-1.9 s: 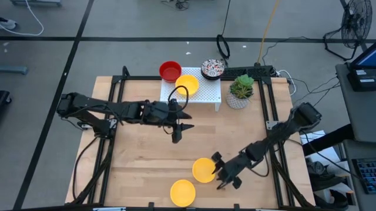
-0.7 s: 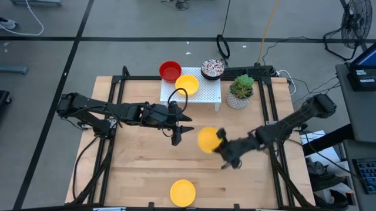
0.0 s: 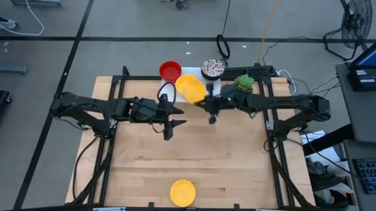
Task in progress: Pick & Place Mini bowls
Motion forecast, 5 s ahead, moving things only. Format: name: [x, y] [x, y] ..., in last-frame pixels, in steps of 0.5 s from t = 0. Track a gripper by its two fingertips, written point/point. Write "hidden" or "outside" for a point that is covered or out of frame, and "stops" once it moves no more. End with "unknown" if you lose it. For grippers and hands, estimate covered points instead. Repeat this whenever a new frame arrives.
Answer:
yellow mini bowl: [194, 91] [186, 77] [188, 83] [190, 84] [193, 85] stops
yellow mini bowl: [183, 193] [183, 193] [183, 193] [183, 193] [183, 193] [183, 193] [183, 193] [183, 193] [181, 190] [186, 168] [191, 122]
yellow mini bowl: [187, 86] [187, 86] [188, 87] [190, 87] [193, 87] stops
robot's left gripper: [185, 113]/[186, 121] [182, 110]/[184, 118] [178, 105]/[180, 113] [177, 105]/[179, 113] [177, 105]/[179, 113] [176, 126]/[177, 133] [177, 155]/[180, 161] [177, 176]/[180, 182] [176, 176]/[179, 181] [183, 165]/[183, 165] [189, 110]/[189, 111]
robot's right gripper: [194, 104]/[194, 104] [185, 88]/[185, 88] [186, 92]/[186, 92] [190, 93]/[190, 93] [193, 93]/[193, 89] [199, 98]/[200, 91] [211, 120]/[210, 112] [213, 130]/[212, 122] [215, 137]/[213, 129] [214, 131]/[213, 123] [217, 127]/[216, 120]

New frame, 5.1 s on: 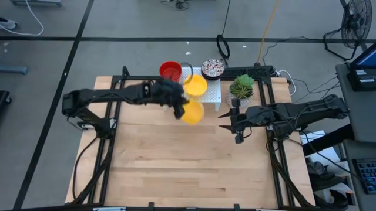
yellow mini bowl: [192, 111] [191, 87] [192, 84] stops
robot's left gripper: [189, 102]/[189, 103] [187, 77]/[188, 78] [187, 75]/[187, 76] [187, 72]/[188, 73] [186, 65]/[190, 68] [166, 69]/[169, 74] [147, 85]/[150, 88] [149, 99]/[151, 102] [152, 114]/[154, 116] [154, 123]/[156, 125] [153, 126]/[154, 128]
robot's right gripper: [219, 125]/[218, 118] [221, 123]/[221, 116] [221, 124]/[221, 116] [222, 124]/[221, 117] [223, 124]/[222, 116] [232, 119]/[232, 111] [236, 121]/[236, 114] [234, 124]/[234, 117] [233, 125]/[233, 119] stops

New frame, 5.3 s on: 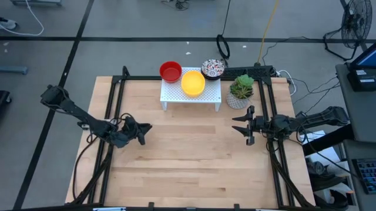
robot's left gripper: [151, 125]/[152, 127] [153, 133]/[154, 135] [152, 134]/[153, 136] [148, 124]/[148, 125] [143, 106]/[143, 106] [138, 97]/[138, 97] [135, 93]/[135, 93] stops
robot's right gripper: [232, 127]/[233, 120] [233, 117]/[235, 112] [233, 118]/[235, 112] [233, 118]/[235, 112] [235, 116]/[237, 110] [243, 109]/[245, 104] [246, 101]/[249, 96] [249, 94]/[253, 90] stops

